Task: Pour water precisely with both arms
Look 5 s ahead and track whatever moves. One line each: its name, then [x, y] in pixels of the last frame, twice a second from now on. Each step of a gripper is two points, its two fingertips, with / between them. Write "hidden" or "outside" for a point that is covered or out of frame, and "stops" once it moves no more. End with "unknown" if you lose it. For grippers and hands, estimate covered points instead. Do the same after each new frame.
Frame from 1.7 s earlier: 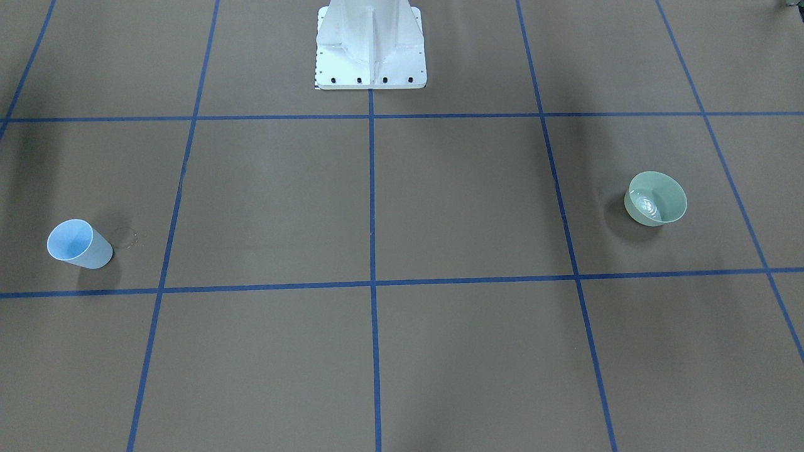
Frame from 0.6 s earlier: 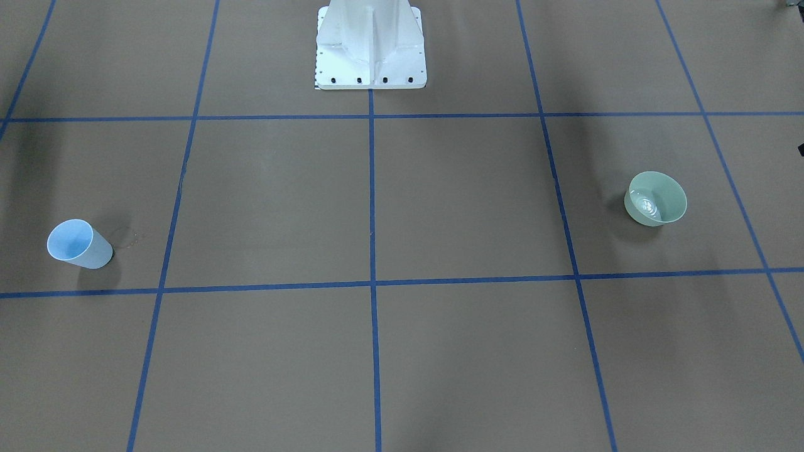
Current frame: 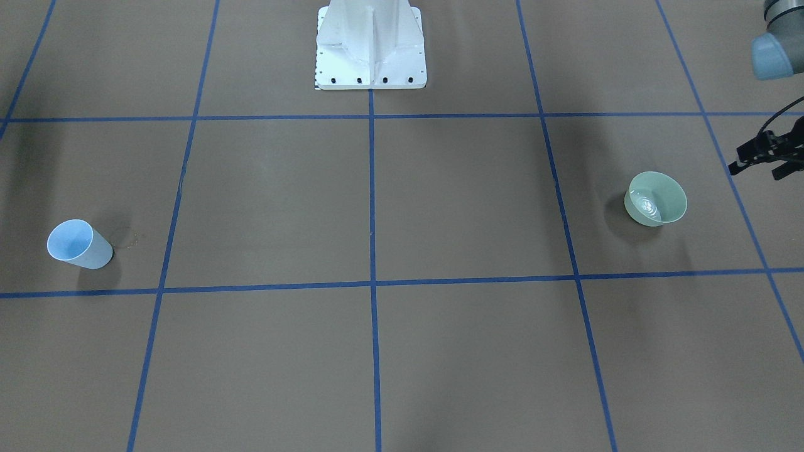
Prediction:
pale green bowl: [655, 200] [655, 200] [655, 200] [621, 203] [579, 207] [513, 214] [399, 225] [386, 226] [378, 227] stops
robot's left gripper: [769, 176]/[728, 172] [706, 185]/[667, 182] [695, 193]/[660, 188] [674, 199]/[661, 197] [628, 205]/[627, 205] [523, 207]/[522, 207] [422, 224]/[421, 224] [403, 228]/[402, 228] [400, 226]/[399, 226] [398, 226]/[397, 226] [406, 226]/[389, 227]

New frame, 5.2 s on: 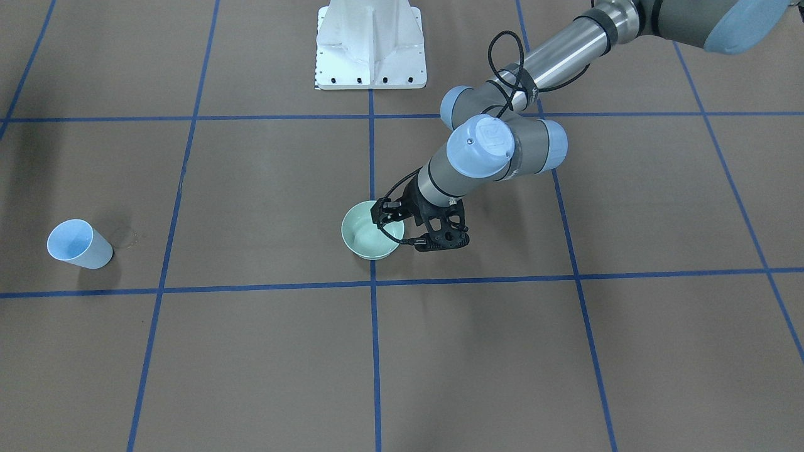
robot's left gripper: [413, 223]/[381, 225] [455, 204]/[414, 206] [493, 196]/[453, 197] [499, 198]/[460, 200] [502, 199]/[463, 201] stops
robot's right gripper: outside outside [49, 197]/outside [67, 199]/[17, 226] [76, 210]/[28, 236] [95, 214]/[49, 240] [104, 220]/[59, 246] [103, 227]/[58, 252] [102, 233]/[56, 256] stops

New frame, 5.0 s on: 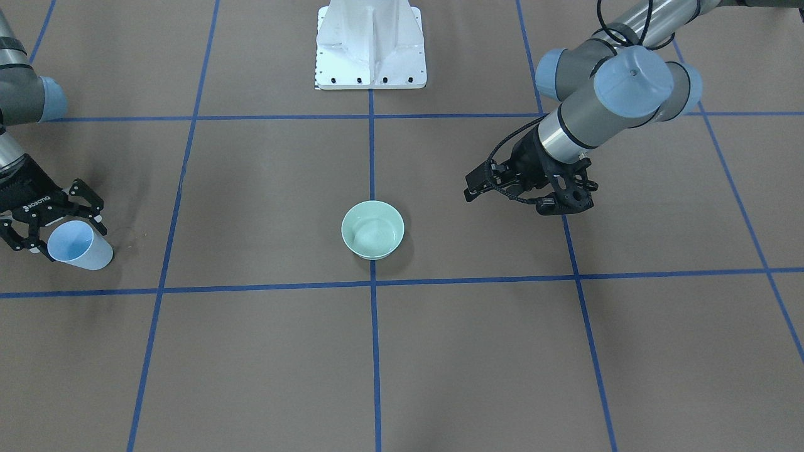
light blue cup: [79, 245] [85, 245] [91, 246] [110, 257] [168, 253] [252, 229] [291, 212] [318, 201] [329, 199] [329, 205] [336, 208]
robot's left gripper: [506, 196]/[467, 198] [506, 196]/[467, 198] [507, 195]/[468, 196] [514, 197]/[475, 199] [518, 200]/[479, 202] [525, 205]/[486, 208] [527, 207]/[488, 211] [528, 207]/[490, 211] [532, 206]/[494, 210] [538, 207]/[500, 210] [550, 208]/[512, 211]
robot's right gripper: [105, 235]/[58, 258] [104, 236]/[61, 258] [108, 239]/[74, 257] [138, 255]/[104, 275] [209, 253]/[174, 271] [279, 224]/[246, 240] [316, 204]/[286, 218] [328, 195]/[301, 210] [340, 194]/[315, 207] [339, 199]/[319, 214] [345, 202]/[331, 217]

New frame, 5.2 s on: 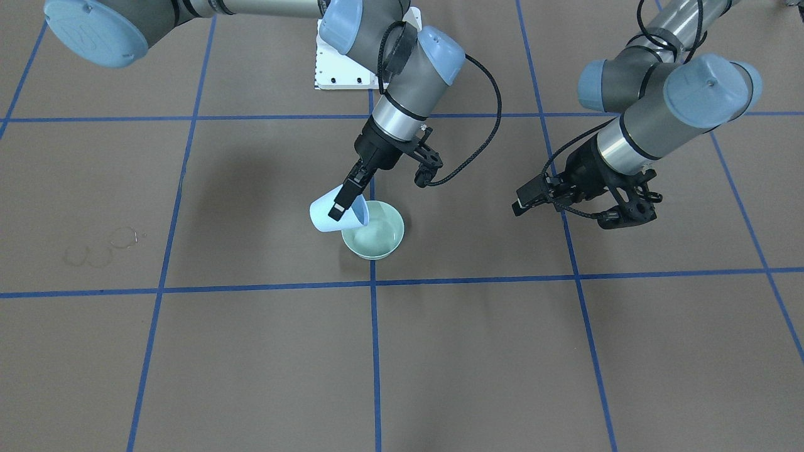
light blue cup: [339, 210] [341, 212] [344, 216] [346, 220] [344, 222] [337, 224] [324, 229] [310, 234] [223, 237] [132, 238] [83, 231]
robot's left gripper: [553, 208]/[516, 211] [563, 209]/[526, 211] [568, 208]/[531, 211] stops
robot's right gripper: [344, 203]/[333, 218] [343, 204]/[340, 222] [346, 209]/[350, 229] [343, 213]/[351, 233] [338, 213]/[351, 234] [337, 213]/[351, 234] [345, 208]/[354, 226] [325, 221]/[313, 239] [241, 237]/[204, 252] [128, 235]/[87, 245] [81, 226]/[42, 231]

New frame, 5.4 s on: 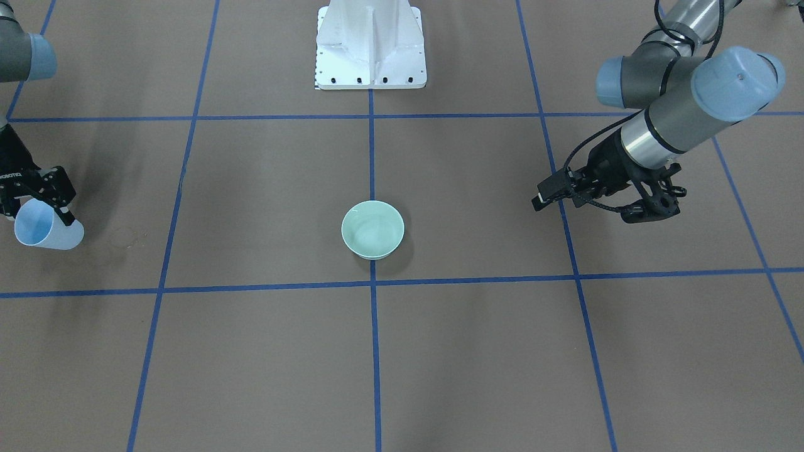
robot's left gripper: [572, 204]/[535, 207] [573, 204]/[536, 206] [574, 201]/[537, 203] [575, 201]/[538, 203] [575, 201]/[538, 203] [575, 200]/[538, 202] [575, 200]/[538, 202] [574, 200]/[537, 202] [554, 203]/[516, 204] [473, 209]/[431, 211] [431, 219]/[388, 222]
robot's right gripper: [66, 225]/[31, 232] [51, 225]/[17, 233] [50, 225]/[15, 233] [54, 223]/[20, 231] [64, 221]/[31, 230] [73, 218]/[39, 228] [74, 208]/[27, 222] [18, 202]/outside outside outside outside

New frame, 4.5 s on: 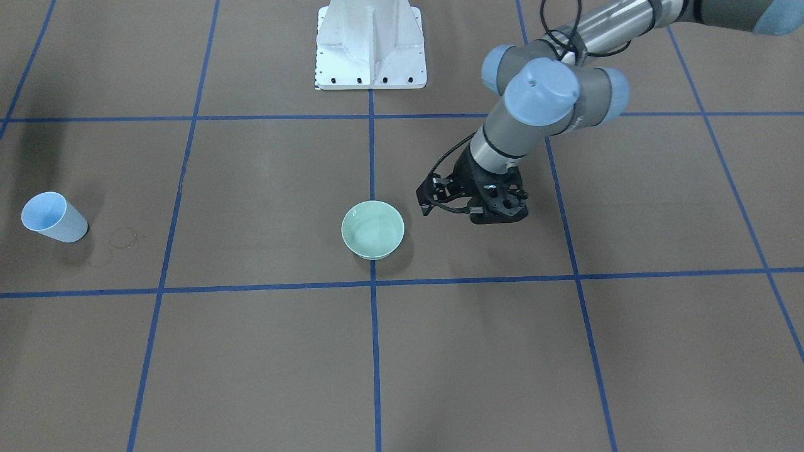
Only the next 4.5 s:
pale green bowl: [373, 230] [373, 230] [373, 230] [373, 230] [404, 220] [436, 211] [507, 203] [618, 196] [668, 197] [671, 204]
robot's left gripper: [467, 210]/[425, 212] [429, 219]/[386, 222] [417, 221]/[381, 224] [410, 223]/[387, 225] [399, 224]/[397, 224] [459, 210]/[458, 210] [602, 192]/[601, 192] [685, 195]/[684, 195] [696, 200]/[695, 200] [695, 206]/[694, 205]

